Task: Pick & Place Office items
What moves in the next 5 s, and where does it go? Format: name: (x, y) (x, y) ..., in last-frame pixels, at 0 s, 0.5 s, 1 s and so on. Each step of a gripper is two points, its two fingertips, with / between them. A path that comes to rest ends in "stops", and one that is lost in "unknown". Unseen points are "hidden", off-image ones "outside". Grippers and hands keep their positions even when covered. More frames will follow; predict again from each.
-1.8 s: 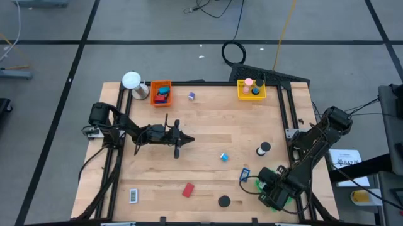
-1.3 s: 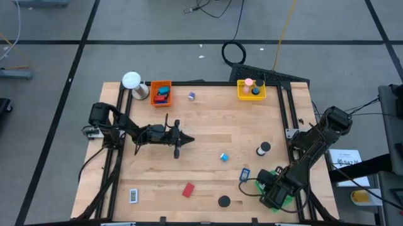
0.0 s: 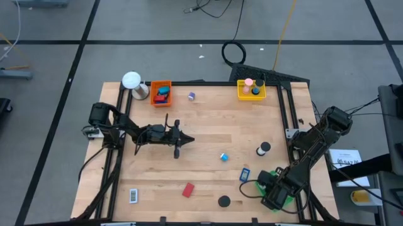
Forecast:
robot's right gripper: (269, 193)/(269, 192) (271, 194)/(271, 193) (263, 173)/(263, 173) (270, 159)/(274, 155) (266, 155)/(275, 148) (257, 148)/(265, 142) (255, 144)/(260, 139) (247, 111)/(253, 107) (250, 88)/(256, 85) stops

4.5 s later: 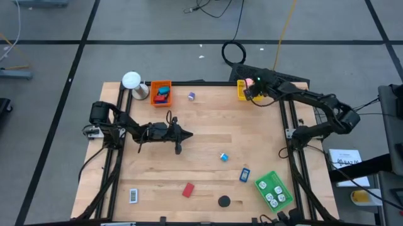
small red box: (188, 190) (188, 190) (188, 190) (188, 190) (188, 190) (188, 190) (188, 190) (188, 190) (188, 190) (185, 181) (178, 161)
robot's left gripper: (193, 134)/(193, 135) (193, 135)/(193, 136) (193, 135)/(193, 136) (193, 135)/(193, 135) (195, 122)/(195, 122) (189, 138)/(189, 139) (185, 162)/(186, 163) (188, 182)/(189, 184) (186, 184)/(191, 196) (183, 180)/(187, 189) (174, 161)/(177, 167)
robot's right gripper: (251, 87)/(257, 84) (250, 89)/(256, 86) (249, 88)/(257, 84) (254, 87)/(258, 84) (244, 96)/(244, 96) (246, 93)/(247, 92) stops

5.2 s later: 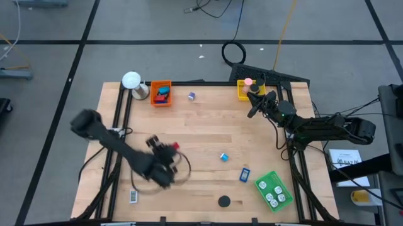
small red box: (173, 149) (157, 110) (160, 87) (162, 87) (164, 88) (165, 89) hidden (165, 91) stops
robot's left gripper: (168, 146)/(171, 152) (149, 111)/(154, 115) (158, 89)/(162, 92) (160, 89)/(164, 92) (163, 89)/(167, 92) (162, 88)/(168, 93) (166, 89)/(170, 94) (168, 117)/(169, 121) (189, 134)/(189, 138) (194, 140)/(195, 142) (196, 142)/(197, 145)

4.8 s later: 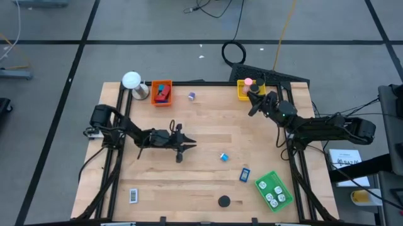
small blue stamp with white top: (224, 157) (224, 157) (224, 157) (224, 157) hidden hidden hidden hidden hidden hidden (206, 140)
robot's right gripper: (248, 92)/(248, 91) (238, 107)/(238, 107) (231, 131)/(232, 130) (224, 152)/(228, 147) (220, 160)/(225, 152) (219, 159)/(224, 152) (220, 160)/(223, 154) (221, 160)/(224, 155) (220, 157)/(222, 153) (206, 147)/(208, 142) (203, 142)/(204, 137)

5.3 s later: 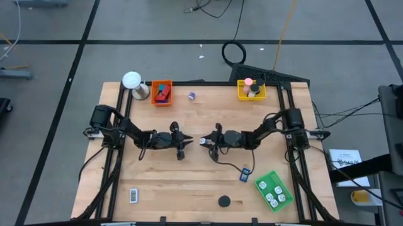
robot's left gripper: (193, 138)/(194, 141) (193, 138)/(193, 141) (193, 139)/(194, 142) (193, 138)/(194, 141) (185, 136)/(186, 139) stops
robot's right gripper: (200, 143)/(201, 138) (195, 145)/(196, 139) (196, 144)/(197, 137) (201, 141)/(204, 131) (207, 135)/(208, 132) (202, 141)/(204, 133) (200, 144)/(201, 135) (201, 143)/(202, 138) (201, 143)/(203, 138) (226, 152)/(229, 147) (250, 173)/(254, 168)

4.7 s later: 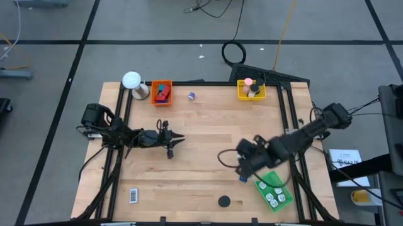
robot's right gripper: (239, 159)/(242, 154) (257, 182)/(261, 178) (273, 185)/(277, 182) (272, 185)/(277, 182) (266, 189)/(271, 186) (266, 189)/(270, 186) (264, 191)/(269, 187) (265, 193)/(270, 188) (261, 189)/(264, 185) (234, 156)/(234, 155) (223, 133)/(223, 133)

